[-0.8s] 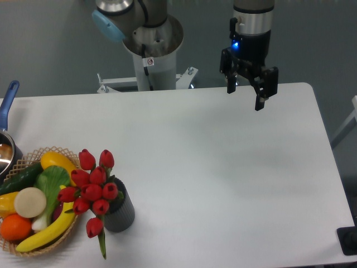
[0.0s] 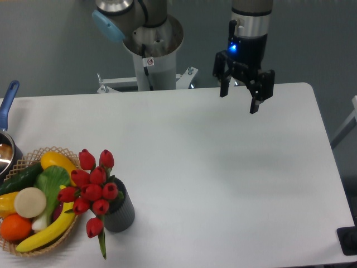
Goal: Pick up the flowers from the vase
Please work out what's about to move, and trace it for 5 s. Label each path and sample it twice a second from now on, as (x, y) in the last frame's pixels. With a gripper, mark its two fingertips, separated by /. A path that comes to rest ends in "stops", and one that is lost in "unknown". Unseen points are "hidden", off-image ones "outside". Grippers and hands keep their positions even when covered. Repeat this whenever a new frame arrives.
gripper: (251, 111)/(224, 96) (238, 122)/(207, 108) (204, 144)/(175, 125) (161, 172)/(138, 147) (144, 192)/(121, 163) (135, 197)/(113, 167) (126, 200)/(108, 169) (116, 202)/(100, 171) (110, 208)/(93, 176) (104, 210)/(89, 178) (97, 206)/(87, 183)

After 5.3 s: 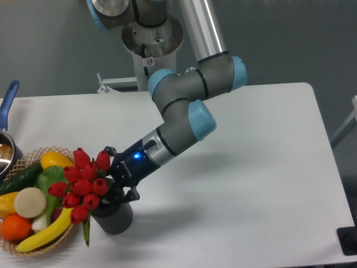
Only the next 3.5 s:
red tulip bouquet: (84, 189) (89, 183) (95, 178) (90, 165) (84, 154) (93, 143) (174, 138) (230, 136)
gripper: (95, 202)/(87, 186) (96, 199)/(89, 184) (102, 195)/(93, 180) (94, 182)/(85, 166) (86, 173)/(75, 156) (100, 169)/(86, 151) (175, 167)/(156, 152) (262, 155)/(242, 146)

